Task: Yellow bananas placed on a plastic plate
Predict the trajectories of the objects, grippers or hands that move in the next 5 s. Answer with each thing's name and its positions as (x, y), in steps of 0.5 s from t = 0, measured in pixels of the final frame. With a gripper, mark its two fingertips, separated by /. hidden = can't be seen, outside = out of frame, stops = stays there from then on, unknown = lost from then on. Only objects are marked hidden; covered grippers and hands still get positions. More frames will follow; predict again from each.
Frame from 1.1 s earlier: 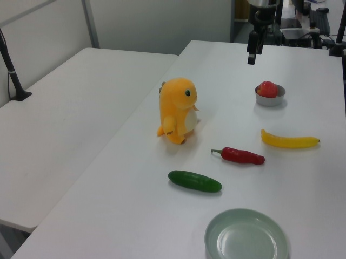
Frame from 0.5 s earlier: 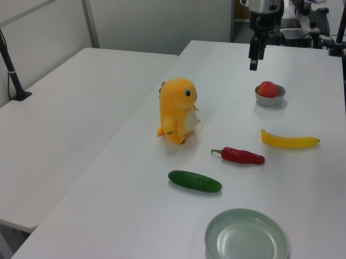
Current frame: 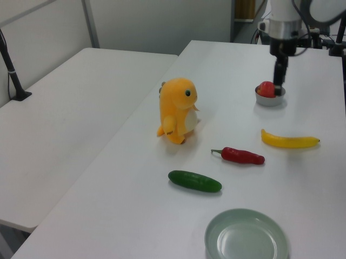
yellow banana: (289, 141) (289, 141) (289, 141) (289, 142) (285, 137) (268, 121) (253, 140) (248, 198) (249, 234) (246, 242) (246, 242)
gripper: (282, 84)/(278, 95) (290, 115)/(289, 129) (289, 133)/(289, 148) (290, 141)/(290, 150) (285, 140)/(285, 144) (269, 117)/(269, 121) (252, 132)/(251, 136) (245, 207)/(243, 214) (247, 222)/(243, 238) (240, 198)/(231, 222) (253, 141)/(248, 163)

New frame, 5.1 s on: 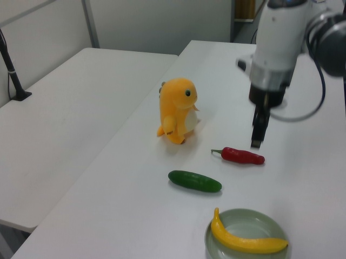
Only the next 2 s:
gripper: (257, 129)/(253, 150) (274, 76)/(266, 92) (279, 56)/(270, 69) (270, 57)/(260, 68) (268, 59)/(257, 69)

